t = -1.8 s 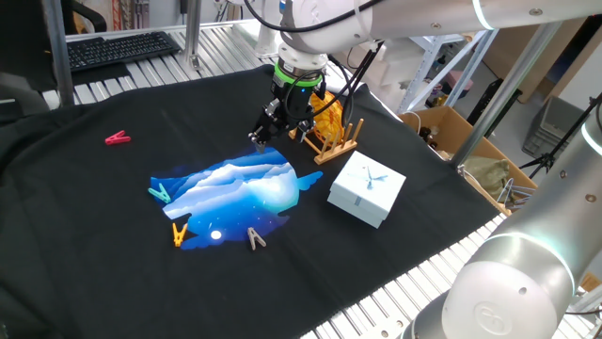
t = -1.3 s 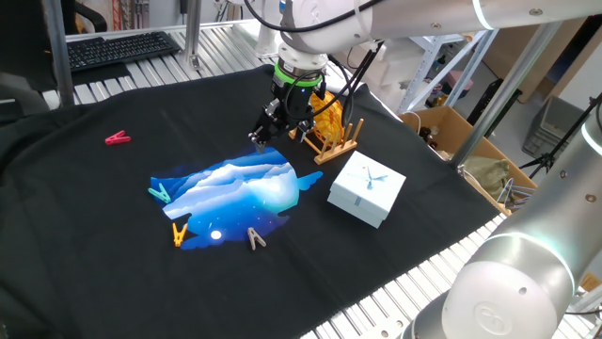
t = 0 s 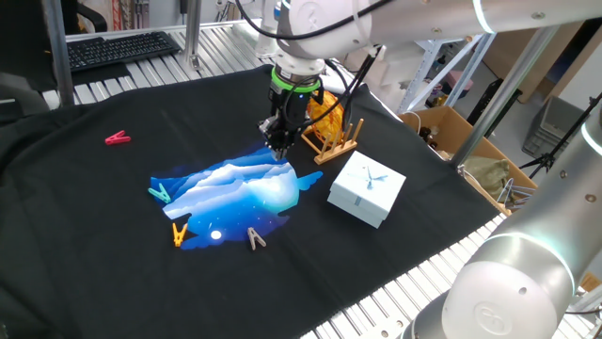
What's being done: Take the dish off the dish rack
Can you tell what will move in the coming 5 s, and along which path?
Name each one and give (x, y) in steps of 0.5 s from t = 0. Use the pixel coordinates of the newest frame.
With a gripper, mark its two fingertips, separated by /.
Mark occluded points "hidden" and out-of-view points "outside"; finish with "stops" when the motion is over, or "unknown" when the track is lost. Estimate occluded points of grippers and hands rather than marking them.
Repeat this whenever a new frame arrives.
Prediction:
gripper: (275, 158)/(277, 157) (278, 157)/(278, 157) (279, 152)/(279, 152) (280, 138)/(280, 138) (282, 130)/(282, 130) (282, 127)/(288, 123) (282, 121)/(294, 112) (287, 115)/(299, 105) (290, 110)/(301, 100) (291, 111)/(302, 102) (293, 109)/(298, 105)

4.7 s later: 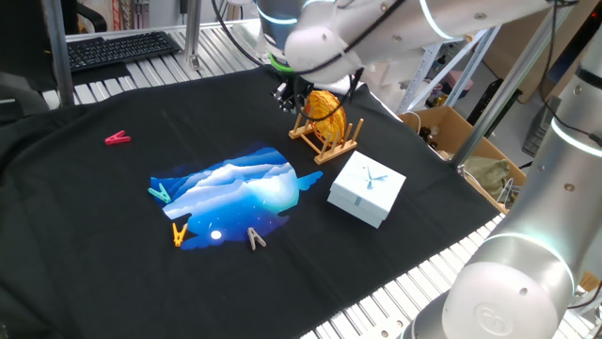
gripper: (292, 110)/(300, 104) (294, 109)/(300, 105) (297, 107)/(297, 107) (295, 107)/(295, 107) (297, 108)/(297, 108) (297, 108)/(297, 107) (292, 109)/(299, 104) (285, 109)/(305, 93) (288, 106)/(305, 91) (288, 105)/(304, 91) (294, 100)/(298, 97)

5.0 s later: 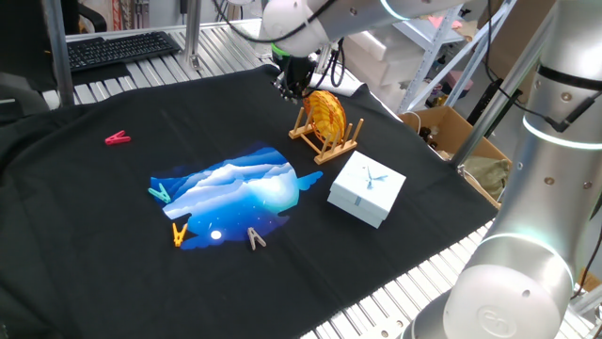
gripper: (293, 101)/(299, 96) (296, 99)/(296, 99) (296, 99)/(297, 98) (306, 104)/(315, 95) (308, 102)/(318, 93) (312, 105)/(327, 91) (318, 105)/(329, 94) stops

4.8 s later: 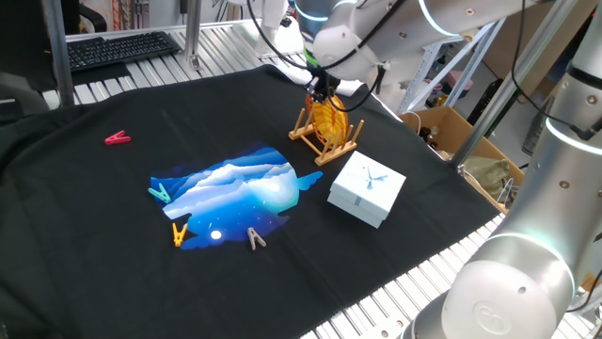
orange wicker dish: (328, 119) (328, 119) (328, 120) (327, 120) (327, 120) (327, 120) (326, 120) (322, 119) (322, 116) (324, 108) (328, 99)
gripper: (322, 101)/(327, 96) (317, 106)/(331, 92) (314, 110)/(337, 88) (315, 111)/(334, 94) (315, 110)/(332, 95) (321, 107)/(328, 101) (324, 104)/(330, 99) (326, 98)/(330, 94) (328, 93)/(332, 89) (330, 85)/(333, 81) (333, 77)/(337, 73)

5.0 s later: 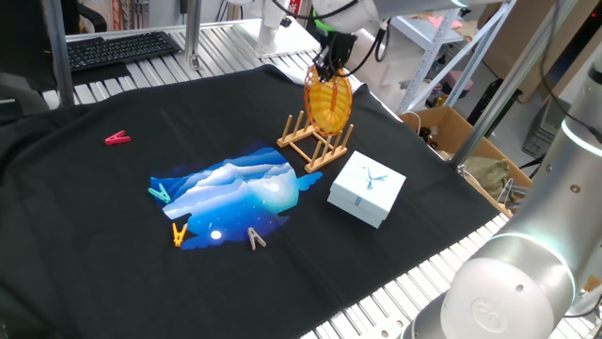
orange wicker dish: (328, 99) (330, 94) (323, 94) (315, 96) (306, 99) (287, 108) (274, 112) (262, 118) (272, 144) (281, 170) (281, 170)
gripper: (333, 77)/(337, 73) (334, 70)/(338, 66) (333, 68)/(337, 64) (328, 70)/(332, 66) (309, 77)/(314, 74) (293, 88)/(299, 86) (280, 92)/(287, 91) (274, 96)/(285, 94) (263, 95)/(294, 89) (257, 94)/(297, 86) (254, 105)/(279, 97)

